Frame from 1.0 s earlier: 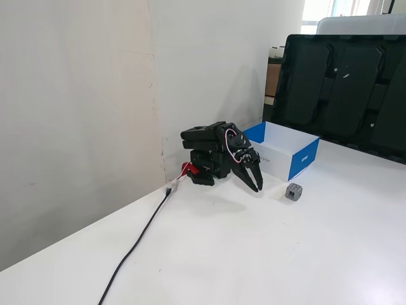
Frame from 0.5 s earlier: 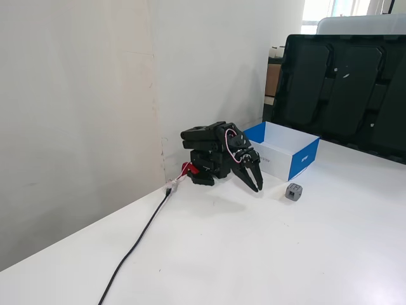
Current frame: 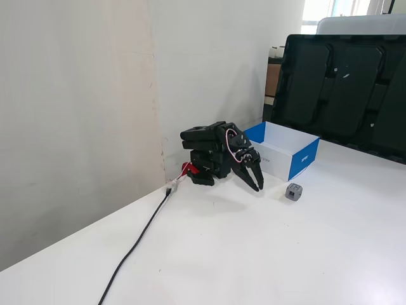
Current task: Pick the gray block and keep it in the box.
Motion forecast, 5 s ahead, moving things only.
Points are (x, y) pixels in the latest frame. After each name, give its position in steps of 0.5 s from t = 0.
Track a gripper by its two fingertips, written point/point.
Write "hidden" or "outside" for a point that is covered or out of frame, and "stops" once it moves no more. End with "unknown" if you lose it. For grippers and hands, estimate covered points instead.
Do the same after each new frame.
gray block: (294, 192) (294, 192) (294, 192) (291, 191) (294, 167) (287, 132) hidden hidden hidden hidden (267, 142)
black robot gripper: (258, 191)/(262, 189) (269, 178)/(276, 176) (278, 181)/(295, 181) (282, 190)/(300, 192) (285, 169)/(303, 168) (280, 136)/(293, 131) (279, 140)/(295, 134) (280, 153)/(301, 147) (281, 167)/(307, 160) (273, 176)/(292, 171) (264, 183)/(271, 182)

